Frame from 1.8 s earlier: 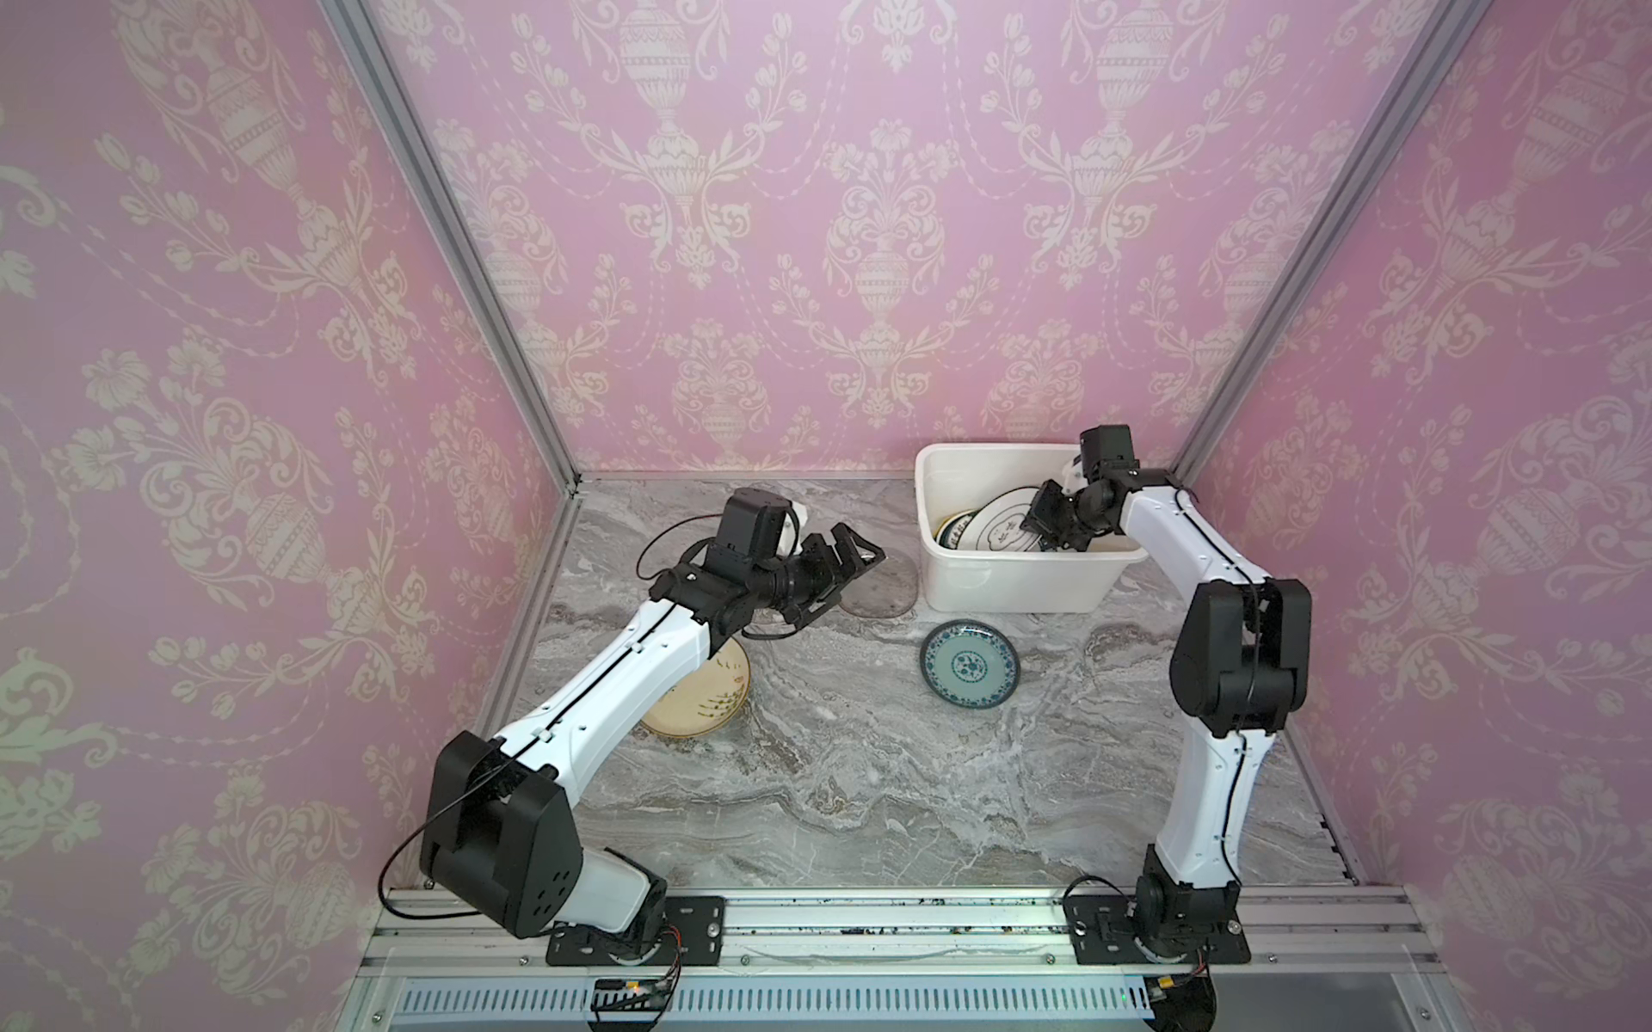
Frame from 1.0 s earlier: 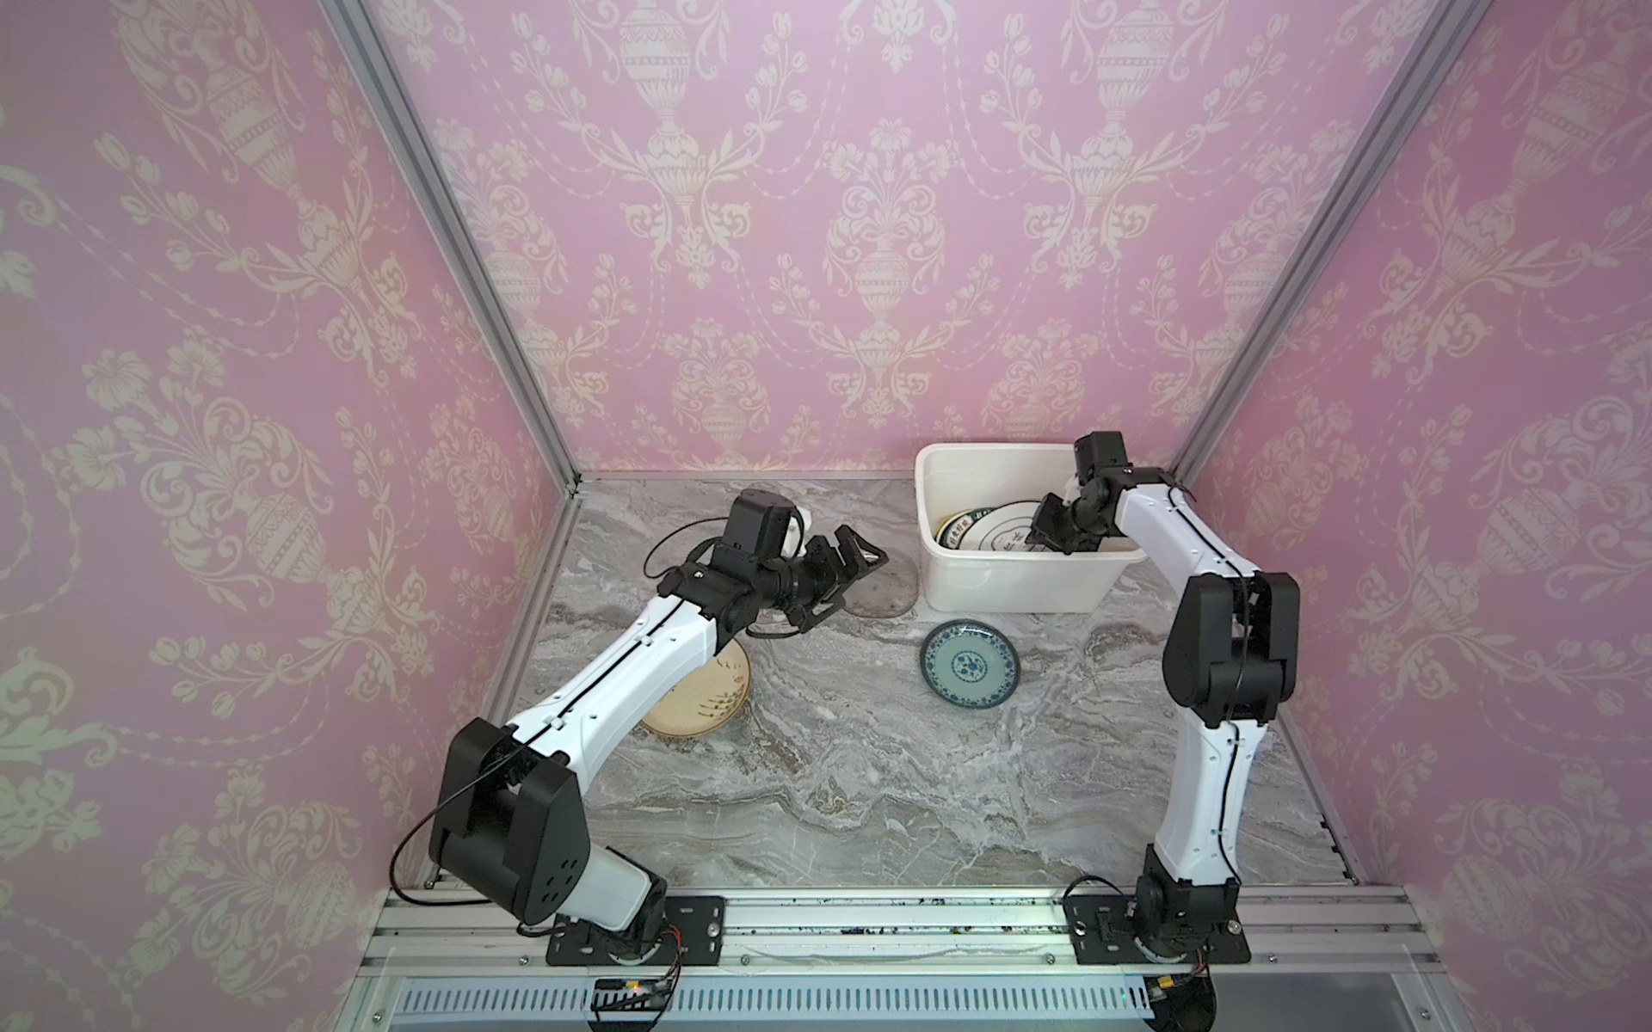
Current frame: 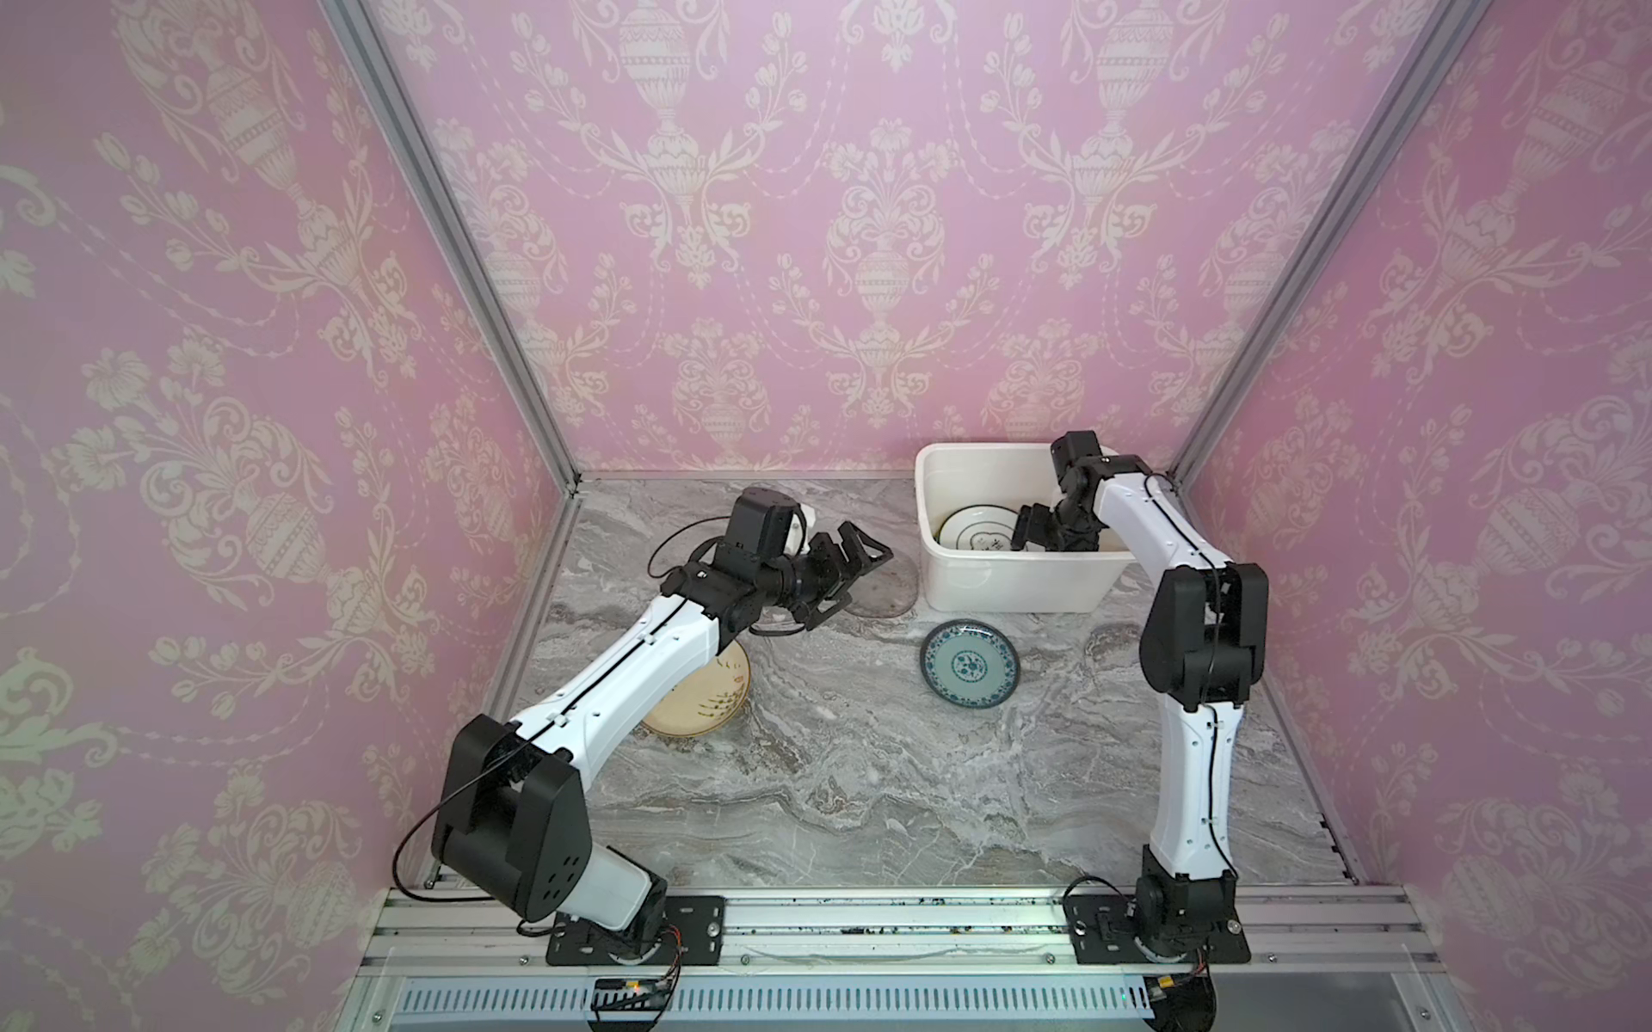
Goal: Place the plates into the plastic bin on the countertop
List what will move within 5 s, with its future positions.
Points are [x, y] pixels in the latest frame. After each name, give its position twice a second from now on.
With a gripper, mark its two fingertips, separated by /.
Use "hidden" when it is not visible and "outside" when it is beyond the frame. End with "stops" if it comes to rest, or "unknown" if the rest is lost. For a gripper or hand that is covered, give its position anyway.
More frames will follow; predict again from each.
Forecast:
cream plate: [689, 681] [689, 681] [689, 681] [689, 681] [689, 681] [689, 681] [689, 681] [693, 683] [702, 681] [708, 681] [747, 657]
robot's left gripper: [850, 597]/[890, 554] [841, 594]/[885, 556] [733, 576]/[795, 549] [629, 619]/[678, 565] [579, 695]/[614, 630] [591, 717]/[620, 657] [614, 717]/[634, 659] [630, 698]/[647, 652] [644, 690]/[661, 651] [649, 694]/[668, 655] [648, 686]/[672, 642]
robot's right gripper: [1017, 549]/[1064, 565] [1028, 511]/[1086, 531] [1014, 484]/[1070, 513] [836, 547]/[885, 560] [749, 669]/[798, 675] [721, 692]/[767, 704] [710, 688]/[750, 706] [700, 679]/[735, 698] [703, 672]/[727, 686] [719, 678]/[729, 683] [744, 686]/[753, 688]

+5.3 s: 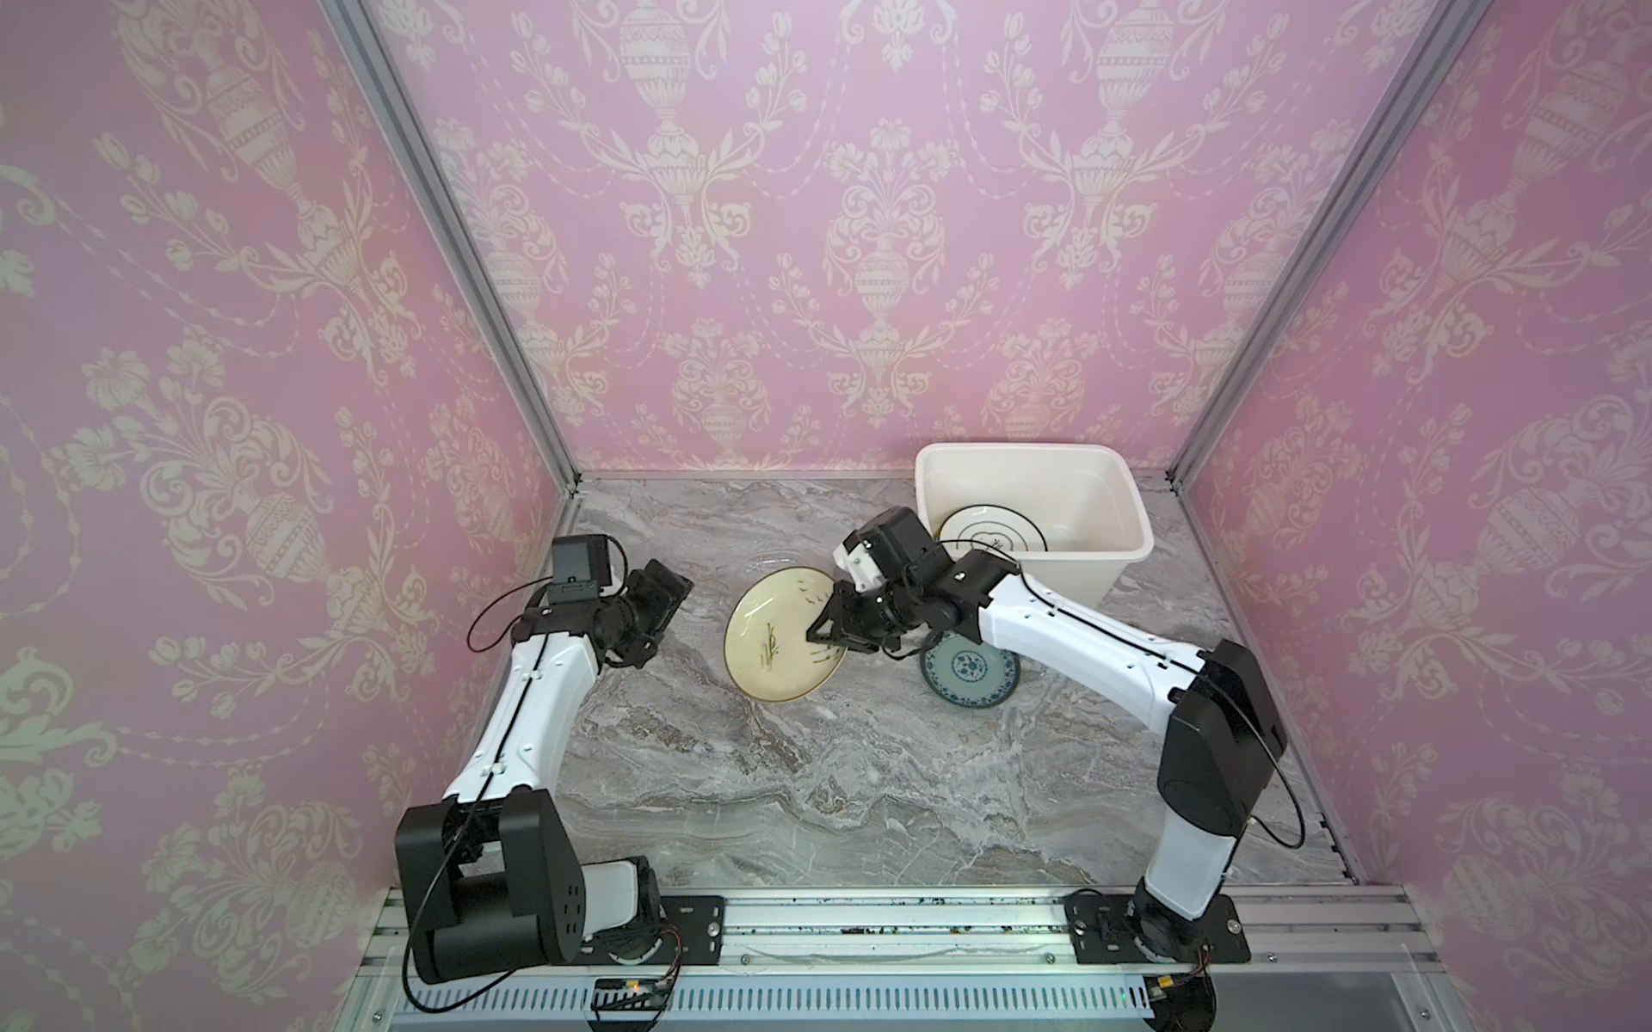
cream plate: [785, 632] [912, 525] [991, 484] [1018, 491] [1001, 511] [995, 519] [991, 528] stops
robot's left gripper: [662, 631]/[691, 583] [720, 557]/[762, 524] [808, 537]/[861, 527] [879, 553]/[937, 555] [883, 562]/[941, 563] [880, 565]/[938, 566] [877, 569]/[936, 569] [876, 577]/[934, 574] stops
robot's right gripper: [810, 634]/[819, 637] [936, 513]/[944, 519] [1036, 475]/[1043, 483] [1038, 505]/[1045, 512] [1019, 520]/[1026, 526] [1010, 526]/[1018, 532] [1007, 537]/[1028, 549] [1015, 540]/[1042, 552] [1013, 544]/[1042, 556] [1000, 531]/[1032, 545] [992, 517]/[1042, 533]

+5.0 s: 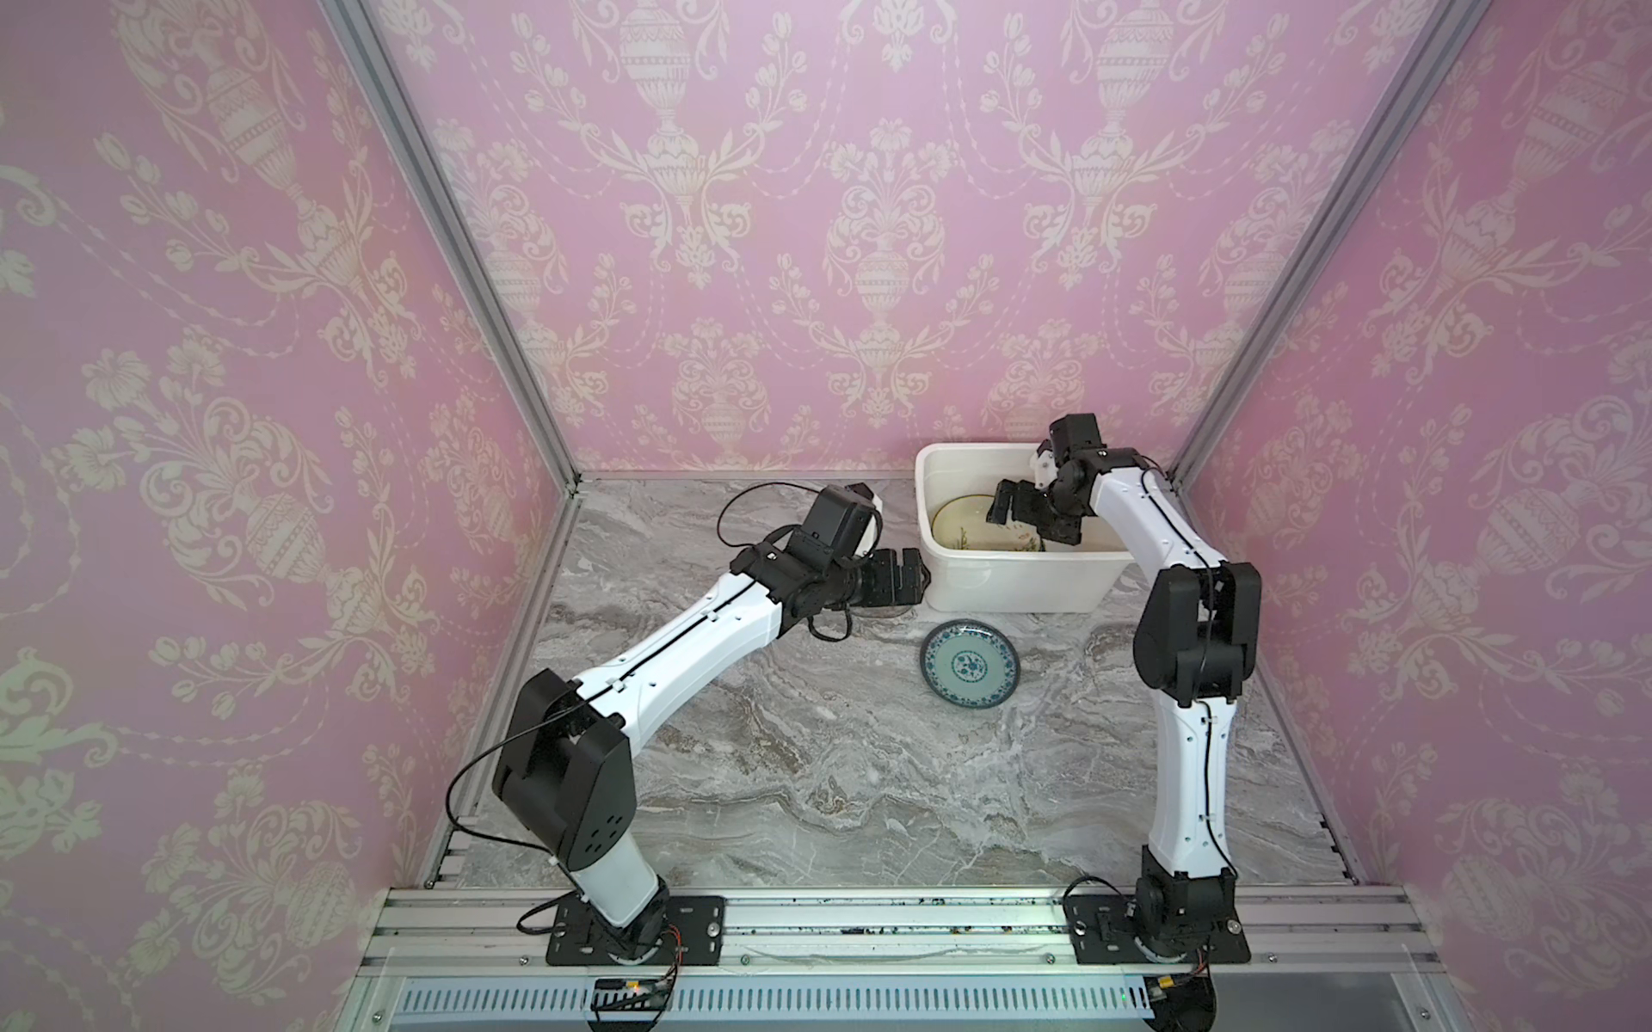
robot's left gripper: [867, 583]/[928, 578] [819, 582]/[884, 577] [795, 624]/[852, 603] [845, 660]/[893, 624] [869, 682]/[909, 641] [892, 673]/[921, 628] [899, 673]/[923, 628] [911, 667]/[933, 627] [925, 673]/[944, 642] [931, 677]/[950, 648] [937, 669]/[952, 645]
robot's right gripper: [992, 517]/[1042, 533] [1022, 461]/[1085, 478] [1051, 489]/[1100, 521] [1027, 625]/[1064, 661] [1027, 652]/[1063, 696] [1028, 649]/[1061, 694] [1023, 637]/[1049, 683] [998, 623]/[1021, 666] [984, 642]/[1012, 677] [977, 624]/[1000, 655] [971, 626]/[984, 646]

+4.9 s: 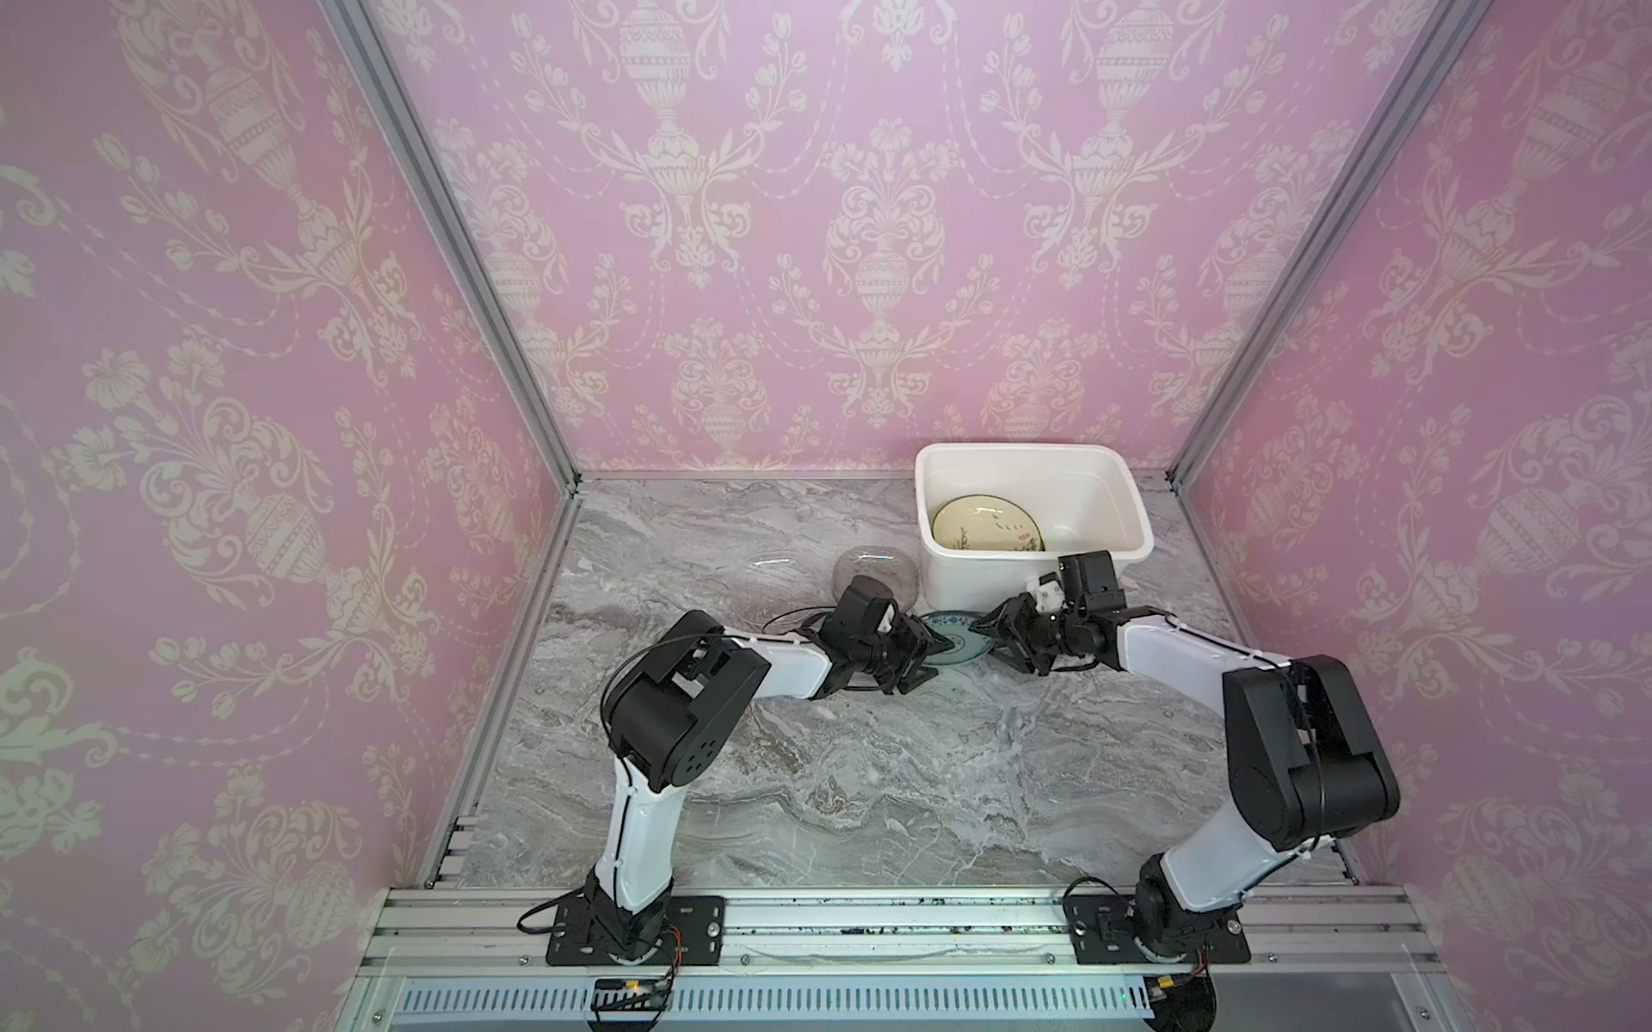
teal patterned plate: [953, 637] [953, 632] [944, 634] [927, 640] [940, 608] [948, 592] [953, 584] [958, 560] [986, 492] [991, 484] [999, 508]
robot's left gripper: [937, 670]/[952, 644] [946, 658]/[949, 652] [934, 668]/[938, 663] [901, 663]/[906, 660] [919, 634]/[922, 631] [935, 629]/[938, 625] [942, 614]/[944, 609] [939, 624]/[958, 595] [822, 584]/[857, 555] [783, 597]/[831, 568] [788, 606]/[838, 577]
robot's right gripper: [971, 626]/[984, 647] [975, 638]/[988, 657] [987, 620]/[1006, 643] [1004, 595]/[1033, 613] [1000, 592]/[1018, 611] [965, 582]/[972, 598] [960, 568]/[961, 573] [959, 559]/[960, 563] [1001, 478]/[1004, 482] [1004, 473]/[1009, 477] [1013, 506]/[1017, 510]

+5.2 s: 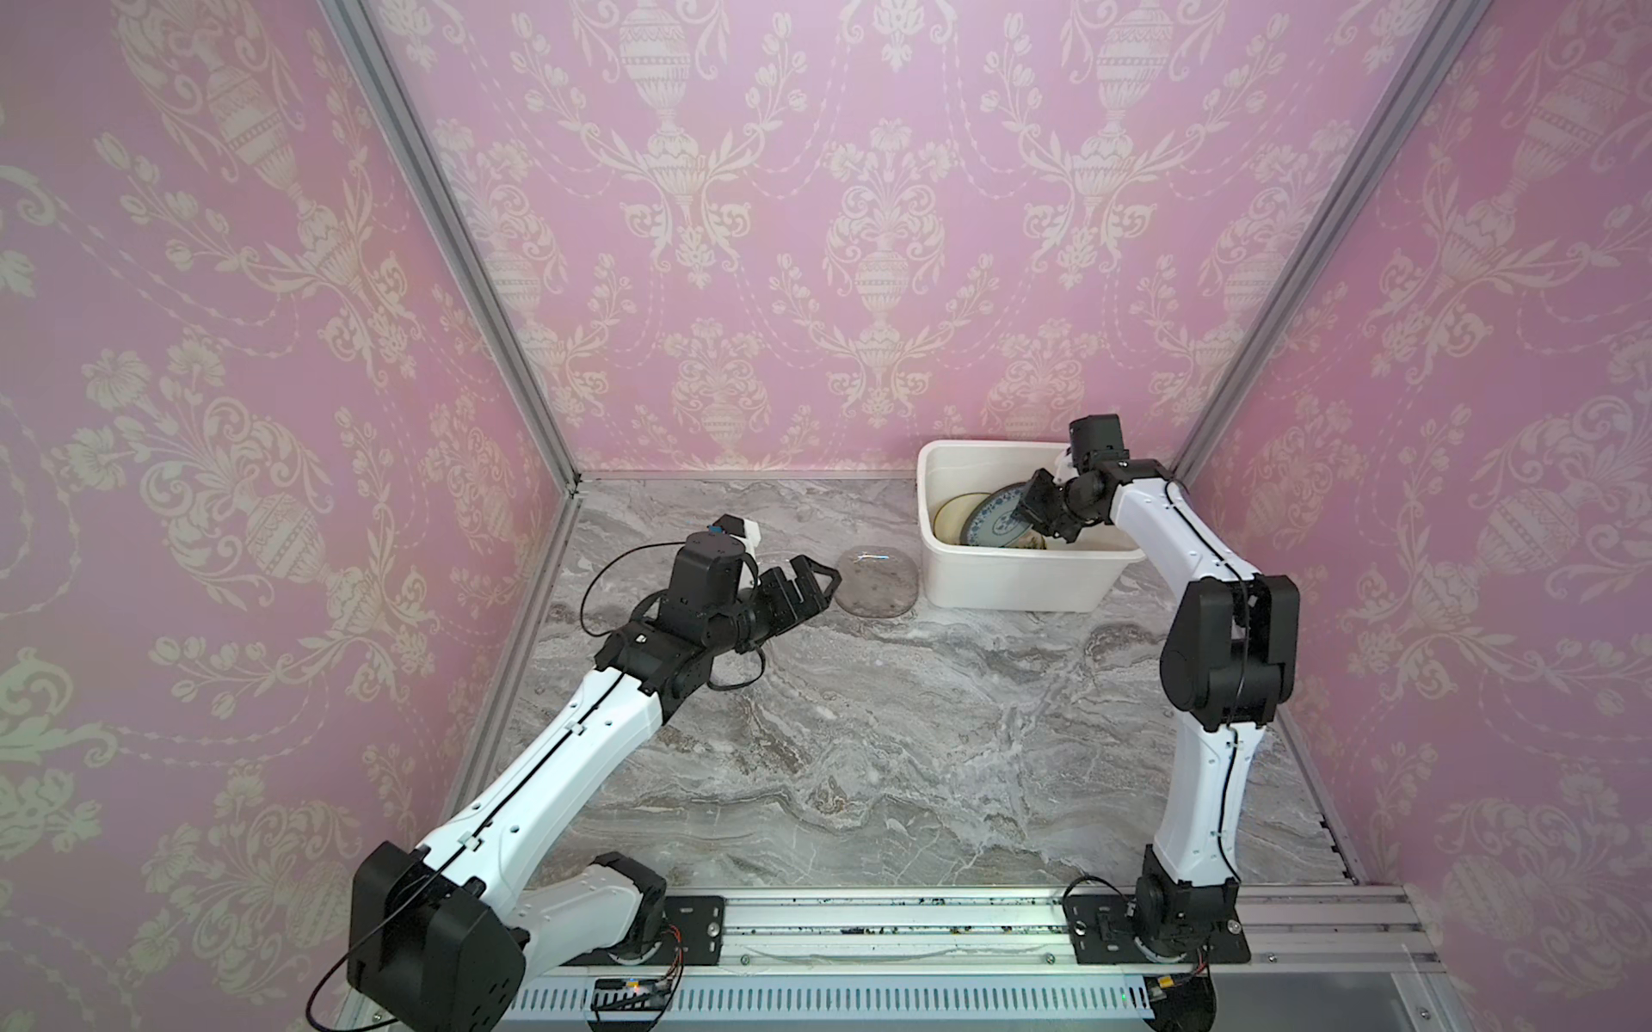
robot's left gripper: [789, 607]/[838, 577] [791, 612]/[840, 581] [789, 614]/[837, 580] [790, 617]/[836, 582] [789, 621]/[835, 585] [778, 615]/[824, 579] [714, 603]/[767, 571] [675, 634]/[734, 601] [665, 642]/[732, 611] [678, 619]/[730, 599] [707, 603]/[741, 592]
robot's right gripper: [1015, 513]/[1019, 517] [1008, 522]/[1012, 526] [1003, 518]/[1016, 531] [1001, 526]/[1026, 544] [998, 528]/[1037, 545] [1002, 508]/[1057, 529] [1011, 463]/[1085, 472] [1062, 511]/[1119, 529] [947, 632]/[991, 646] [922, 668]/[965, 685] [911, 690]/[955, 702]

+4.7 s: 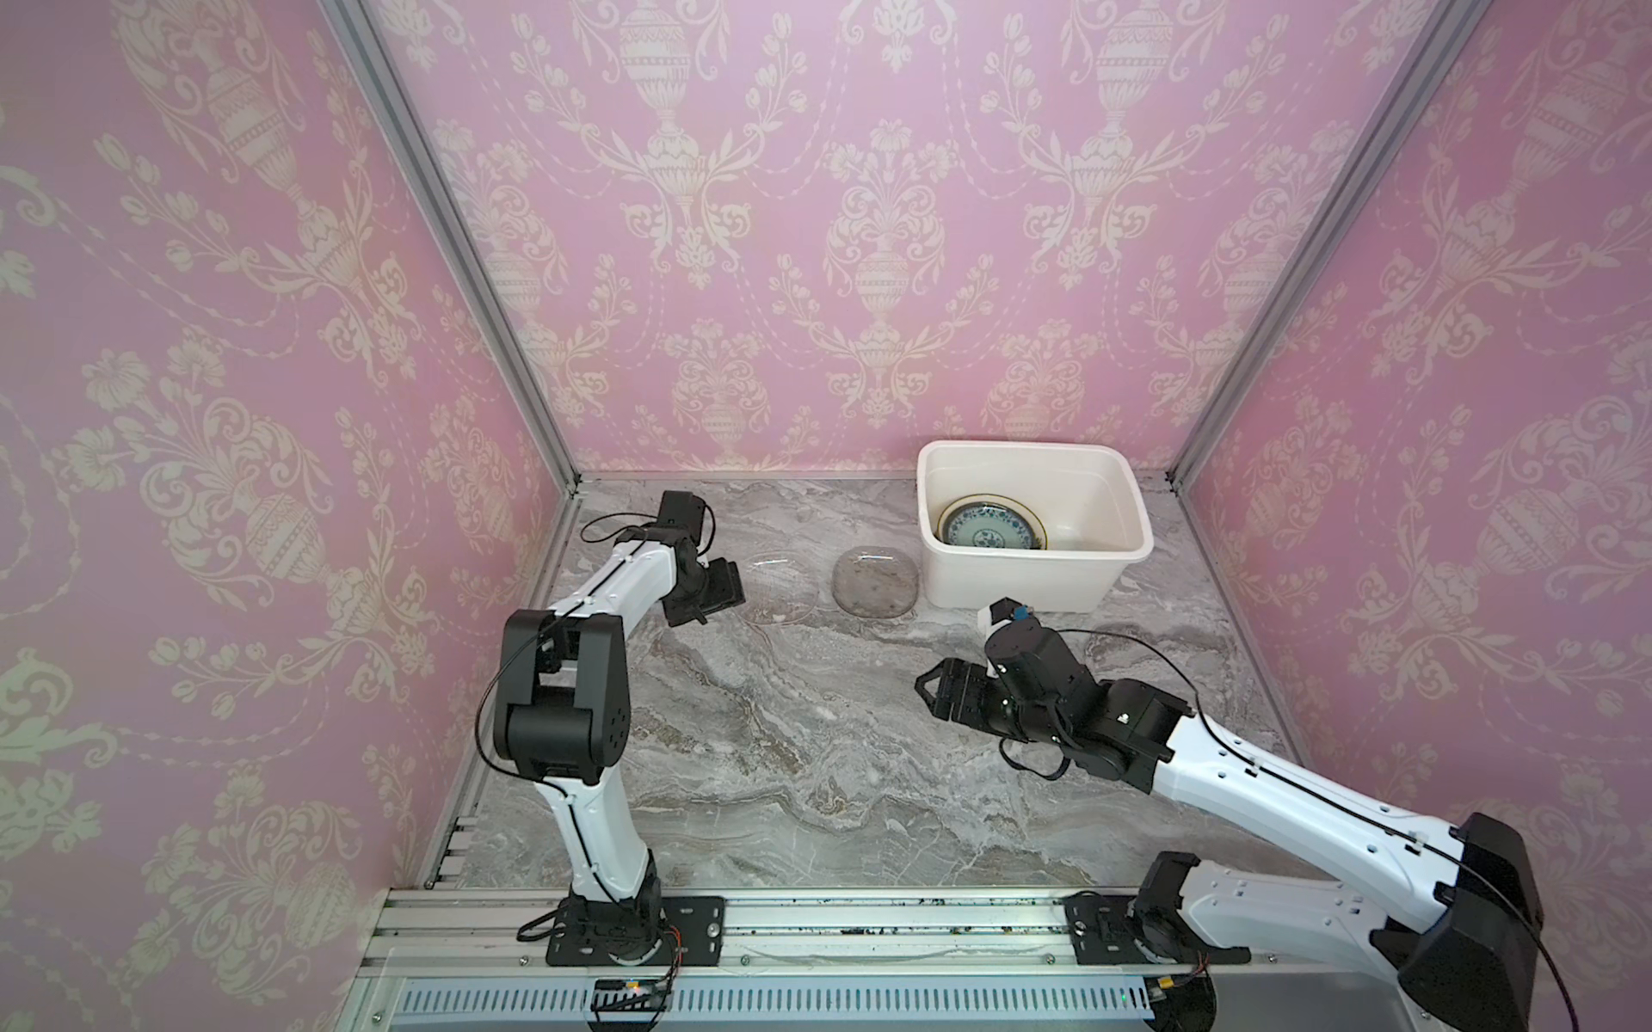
clear glass plate: [772, 591] [772, 591] [772, 591] [779, 634] [832, 700] [863, 731] [872, 735] [890, 726] [898, 720] [909, 715] [947, 609]
robot's left gripper: [697, 613]/[738, 598] [714, 601]/[738, 593] [728, 599]/[733, 597] [732, 640]/[734, 639] [787, 715]/[790, 714] [815, 744]/[818, 743] [827, 746]/[830, 746] [850, 742]/[852, 741] [857, 738]/[859, 737] [848, 729]/[873, 725] [779, 625]/[839, 616]
robot's right gripper: [918, 683]/[961, 696] [911, 691]/[955, 702] [919, 682]/[960, 695] [934, 681]/[976, 697] [961, 688]/[1001, 711] [930, 725]/[964, 753] [915, 728]/[943, 757] [910, 730]/[933, 754] [918, 736]/[926, 746] [928, 718]/[930, 721] [972, 618]/[976, 620]

